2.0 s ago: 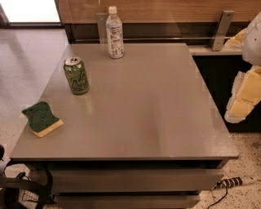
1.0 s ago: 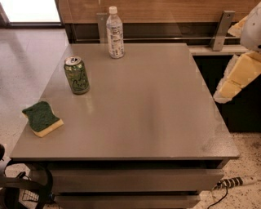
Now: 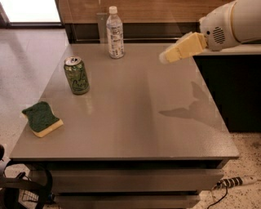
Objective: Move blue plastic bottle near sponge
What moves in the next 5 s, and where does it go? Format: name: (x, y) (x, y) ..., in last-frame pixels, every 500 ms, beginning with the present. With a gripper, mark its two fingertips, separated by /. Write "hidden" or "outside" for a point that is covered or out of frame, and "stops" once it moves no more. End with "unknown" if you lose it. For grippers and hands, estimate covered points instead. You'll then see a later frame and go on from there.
robot gripper: (162, 59)/(201, 20) (153, 43)/(195, 11) (145, 35)/(185, 7) (130, 28)/(165, 6) (115, 25)/(149, 8) (104, 27)/(138, 13) (100, 29)/(134, 18) (100, 29)/(132, 20) (99, 33)/(127, 23) (105, 30)/(123, 25) (105, 29)/(122, 25)

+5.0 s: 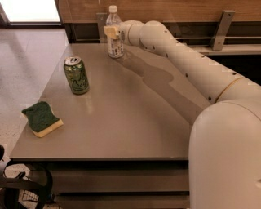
clear plastic bottle: (115, 33) (114, 33) (115, 32) (127, 25) (137, 18) (141, 16) (140, 22) (141, 32) (140, 32) (136, 36) (125, 49)
robot gripper: (105, 29)/(122, 25) (105, 29)/(122, 24) (106, 28)/(123, 23) (118, 20)/(136, 16) (126, 12)/(146, 7) (128, 10)/(151, 3) (126, 16)/(151, 6) (127, 28)/(153, 15) (125, 29)/(152, 14) (121, 33)/(148, 19) (111, 47)/(138, 33)

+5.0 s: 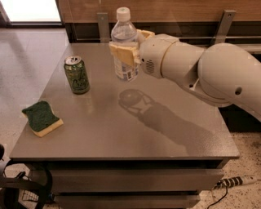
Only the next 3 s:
clear plastic bottle: (125, 49) (110, 59) (98, 71) (88, 84) (82, 90) (78, 92) (77, 93)
robot gripper: (111, 47)/(138, 33) (95, 58)/(122, 43) (82, 71)/(109, 55) (73, 83)/(98, 68) (66, 90)/(91, 74) (63, 93)/(87, 76) (62, 94)/(87, 78)

